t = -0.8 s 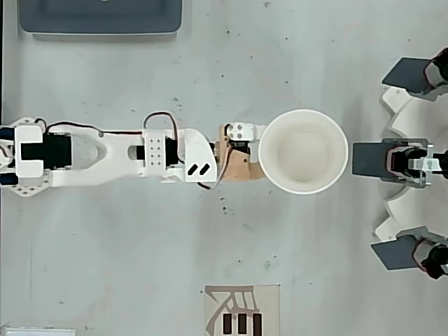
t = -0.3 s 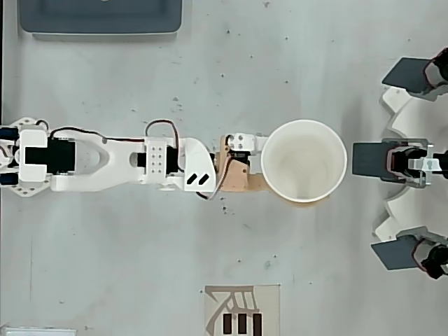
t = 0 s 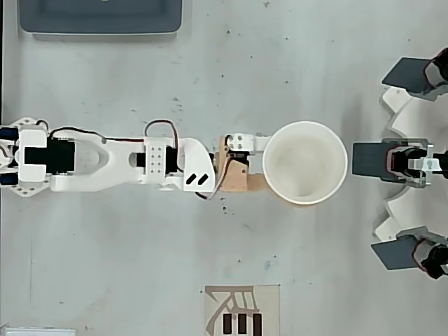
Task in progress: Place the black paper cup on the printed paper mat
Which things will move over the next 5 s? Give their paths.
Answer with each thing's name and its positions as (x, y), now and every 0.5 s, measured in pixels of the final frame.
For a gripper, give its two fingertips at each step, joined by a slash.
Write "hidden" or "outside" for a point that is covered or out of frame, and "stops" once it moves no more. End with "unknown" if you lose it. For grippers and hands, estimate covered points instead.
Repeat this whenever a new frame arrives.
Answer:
black paper cup with white interior: (304, 165) (288, 165) (249, 166) (218, 177) (199, 203) (202, 254) (205, 305) (224, 332) (240, 335) (247, 335) (247, 335)
gripper: (306, 170)/(306, 167) (289, 170)/(289, 165) (252, 169)/(252, 166) (220, 169)/(220, 166) (208, 206)/(209, 202) (189, 258)/(191, 255) (199, 308)/(201, 305) (225, 335)/(227, 332) outside outside outside

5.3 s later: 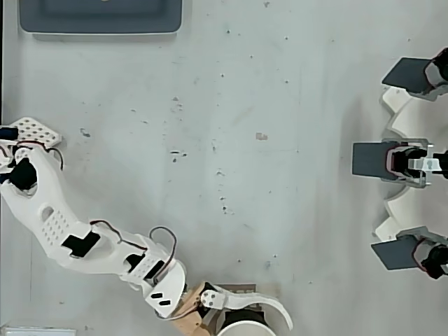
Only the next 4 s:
gripper: outside/(262, 335) outside/(259, 332) outside/(240, 317) (185, 334)/(217, 300) (211, 265)/(226, 232) (229, 171)/(231, 143) (264, 144)/(263, 120) (296, 147)/(295, 128) (316, 152)/(316, 139)

